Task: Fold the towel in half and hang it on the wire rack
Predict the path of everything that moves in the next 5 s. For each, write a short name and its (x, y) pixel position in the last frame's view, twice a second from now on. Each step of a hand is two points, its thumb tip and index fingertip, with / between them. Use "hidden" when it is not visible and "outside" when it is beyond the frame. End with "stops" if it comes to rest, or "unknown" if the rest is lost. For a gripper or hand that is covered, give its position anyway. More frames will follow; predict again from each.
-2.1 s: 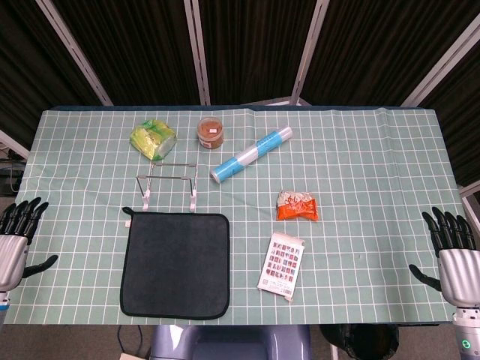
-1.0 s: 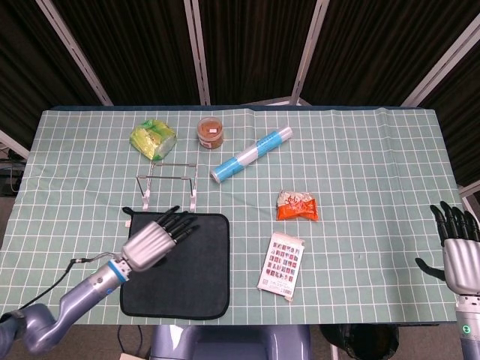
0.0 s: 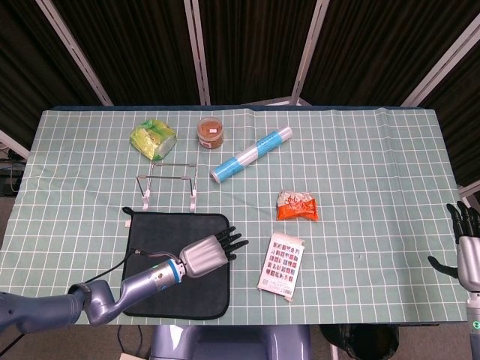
black and blue towel: (176, 265) (176, 265) (176, 265) (175, 265) (175, 265) (175, 265) (171, 265) (164, 265) (158, 265) (153, 265) (151, 265)
left robot hand: (223, 261)/(235, 257) (227, 262)/(239, 257) (226, 260)/(235, 256) (224, 259)/(233, 256) (225, 259)/(233, 256) (224, 258)/(232, 255) (211, 256)/(219, 252) (186, 256)/(194, 252) (160, 257)/(169, 252) (144, 257)/(152, 252) (133, 256)/(142, 252)
right robot hand: (429, 257)/(447, 204) (429, 257)/(447, 204) (428, 257)/(446, 204) (428, 257)/(446, 204) (428, 257)/(446, 204) (428, 257)/(446, 204) (427, 258)/(445, 204) (424, 259)/(442, 205) (421, 259)/(438, 206) stops

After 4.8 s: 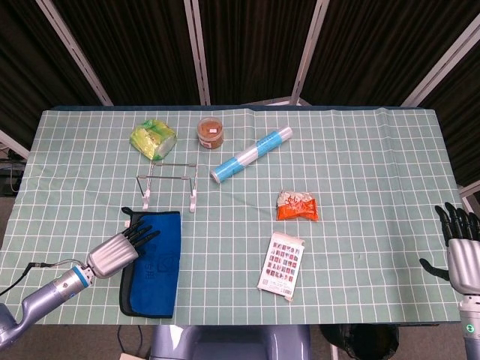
left robot hand: (136, 256)/(144, 252) (130, 256)/(139, 251) (125, 258)/(139, 247) (118, 260)/(150, 226) (138, 239)/(161, 202) (159, 227)/(172, 202) (156, 223)/(163, 205) (154, 223)/(159, 209) (153, 222)/(156, 213) (151, 223)/(153, 217) (150, 225)/(154, 220)

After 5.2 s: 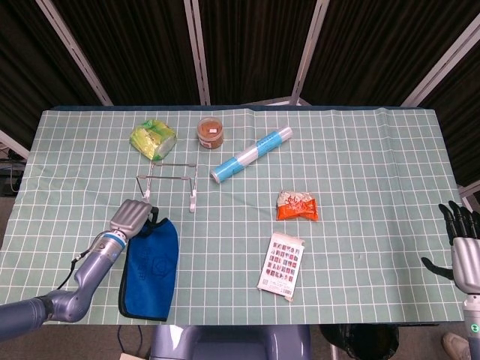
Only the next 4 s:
black and blue towel: (148, 268) (149, 248) (147, 217) (158, 188) (163, 180) (162, 171) (164, 171) (165, 178) (167, 190)
left robot hand: (150, 227)/(154, 221) (137, 218)/(140, 209) (126, 198)/(129, 187) (140, 170)/(144, 159) (147, 156)/(150, 145) (146, 142)/(149, 133) (152, 142)/(156, 132) (166, 155)/(172, 132) (175, 166)/(181, 124)
right robot hand: (421, 259)/(439, 205) (421, 259)/(440, 205) (424, 258)/(443, 204) (426, 256)/(447, 202) stops

